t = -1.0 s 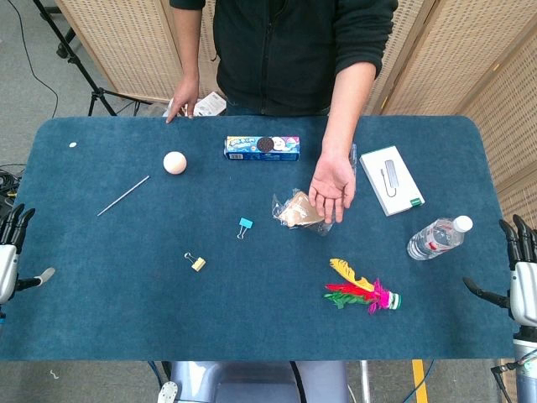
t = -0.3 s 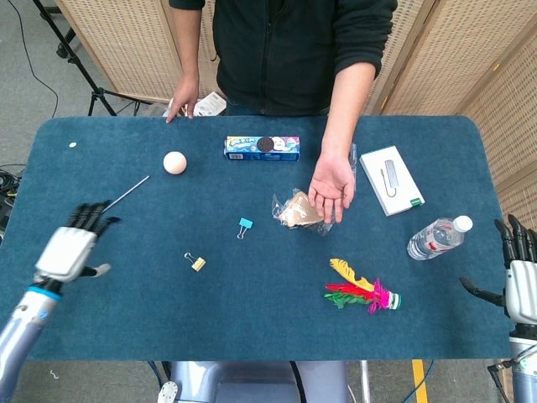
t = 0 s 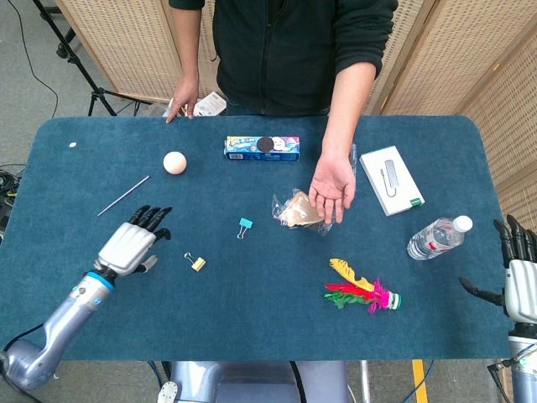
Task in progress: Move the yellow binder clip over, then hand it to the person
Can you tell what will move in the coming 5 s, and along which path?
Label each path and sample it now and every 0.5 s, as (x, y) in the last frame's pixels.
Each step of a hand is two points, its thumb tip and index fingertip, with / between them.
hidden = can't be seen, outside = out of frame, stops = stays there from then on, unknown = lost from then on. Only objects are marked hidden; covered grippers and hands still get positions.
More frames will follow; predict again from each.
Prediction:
yellow binder clip: (196, 262) (196, 262) (196, 262) (196, 262) (197, 262) (204, 264) hidden hidden (289, 285) stops
left robot hand: (156, 258)/(169, 238) (190, 272)/(202, 251) (196, 272)/(208, 254) (196, 273)/(208, 255) (197, 272)/(207, 257) (225, 279)/(235, 269) (268, 289)/(285, 281) (298, 290)/(326, 278) (281, 282)/(313, 268) (217, 268)/(250, 239) (100, 256)/(97, 199)
right robot hand: (460, 278)/(494, 220) (462, 279)/(498, 220) (462, 278)/(498, 220) (463, 278)/(500, 220) (463, 278)/(500, 220) (464, 278)/(501, 220) (465, 278)/(502, 220) (466, 278)/(504, 220) (470, 275)/(510, 218) (465, 277)/(502, 219) (439, 286)/(453, 228)

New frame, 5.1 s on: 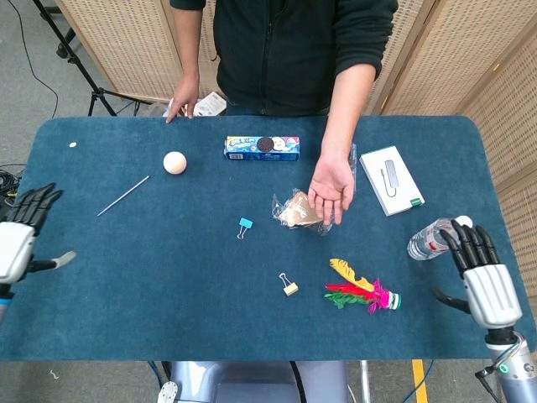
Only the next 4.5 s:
yellow binder clip: (289, 285) (289, 285) (289, 285) (289, 285) (288, 285) (287, 283) (289, 275) (300, 253) (334, 205) (330, 203)
left robot hand: (75, 254)/(62, 191) (24, 270)/(3, 212) (29, 269)/(8, 210) (32, 270)/(11, 209) (36, 271)/(17, 208) (38, 272)/(22, 208) (39, 272)/(25, 209) stops
right robot hand: (433, 289)/(441, 230) (380, 309)/(365, 254) (315, 302)/(294, 264) (293, 299)/(279, 268) (290, 295)/(280, 271) (290, 292)/(281, 273) (291, 284)/(284, 266) (302, 263)/(297, 244) (337, 218)/(335, 190) (341, 222)/(336, 160)

